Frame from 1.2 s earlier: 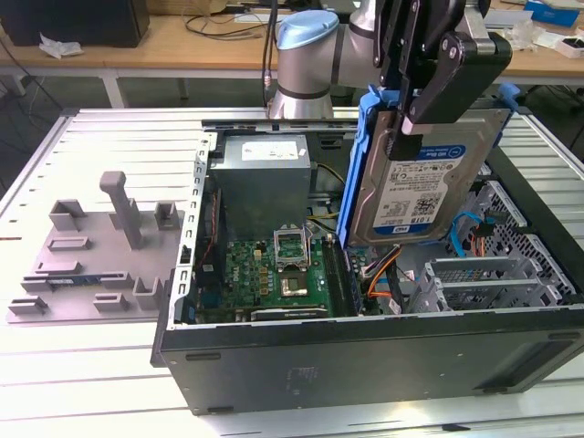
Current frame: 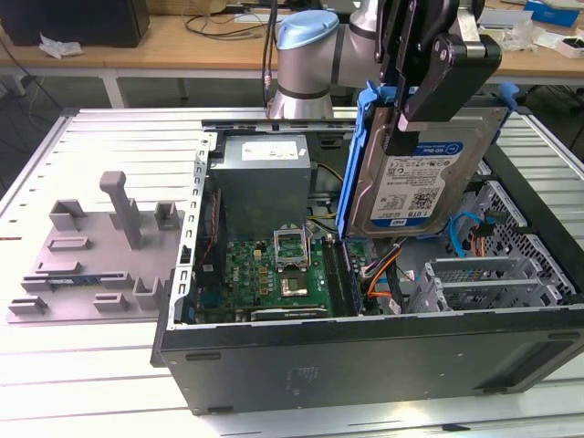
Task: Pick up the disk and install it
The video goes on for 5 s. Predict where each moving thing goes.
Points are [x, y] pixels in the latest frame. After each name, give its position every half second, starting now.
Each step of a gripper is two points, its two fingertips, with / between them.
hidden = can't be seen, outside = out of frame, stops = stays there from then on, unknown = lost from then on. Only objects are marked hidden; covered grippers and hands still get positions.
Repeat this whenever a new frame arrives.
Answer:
hard drive in blue caddy: [417, 162] [422, 164] [426, 165] [431, 166] [435, 167] [455, 170] [475, 174] [495, 177] [508, 178] [521, 178] [534, 179]
gripper: [385, 128]/[394, 148] [385, 128]/[394, 148] [390, 129]/[397, 149] [390, 129]/[398, 149] [403, 132]/[411, 153] [421, 137]/[431, 159] [441, 141]/[452, 163] [463, 144]/[476, 166] [479, 145]/[493, 167] [494, 145]/[509, 167] [508, 145]/[523, 167]

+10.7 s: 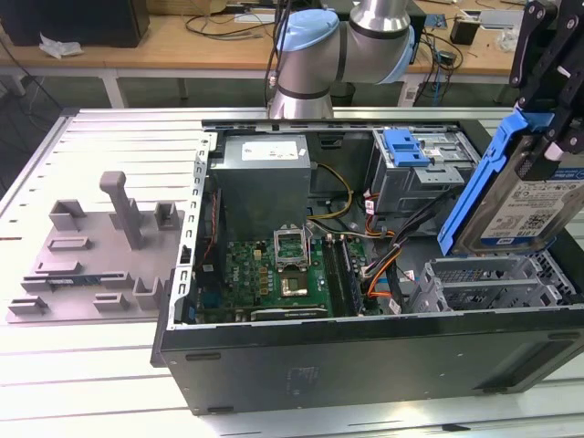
hard drive in blue caddy: [540, 182] [541, 184] [541, 187] [542, 188] [540, 190] [539, 192] [538, 194] [537, 197] [536, 199] stops
gripper: [513, 149]/[530, 171] [514, 152]/[530, 174] [514, 154]/[530, 176] [515, 156]/[531, 178] [513, 159]/[529, 180] [512, 161]/[528, 183] [511, 164]/[527, 186] [511, 166]/[526, 188] [511, 168]/[526, 190] [509, 171]/[524, 193] [508, 172]/[523, 194]

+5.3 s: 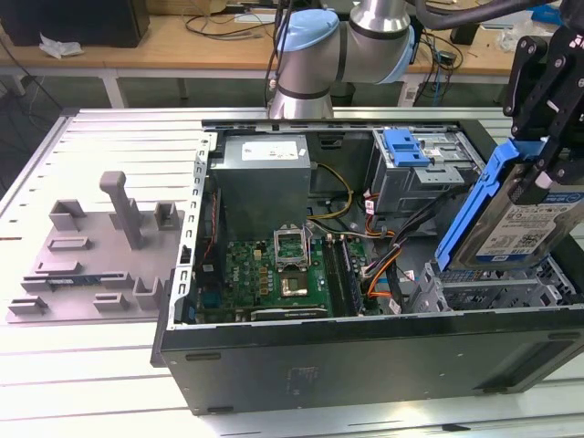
hard drive in blue caddy: [533, 203] [532, 206] [530, 208] [529, 210] [527, 212] [526, 214] [525, 216] stops
gripper: [508, 173]/[523, 195] [507, 175]/[521, 197] [505, 178]/[520, 200] [504, 179]/[519, 201] [504, 181]/[518, 203] [502, 183]/[516, 205] [500, 187]/[514, 209] stops

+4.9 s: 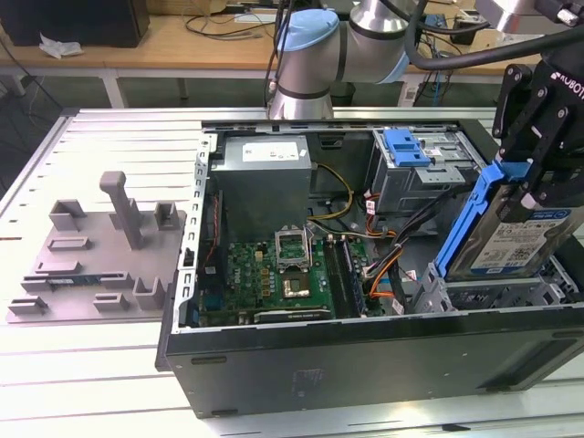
hard drive in blue caddy: [524, 220] [528, 213] [532, 207] [537, 201] stops
gripper: [498, 191]/[511, 213] [503, 182]/[517, 204] [504, 180]/[518, 202] [509, 171]/[524, 193] stops

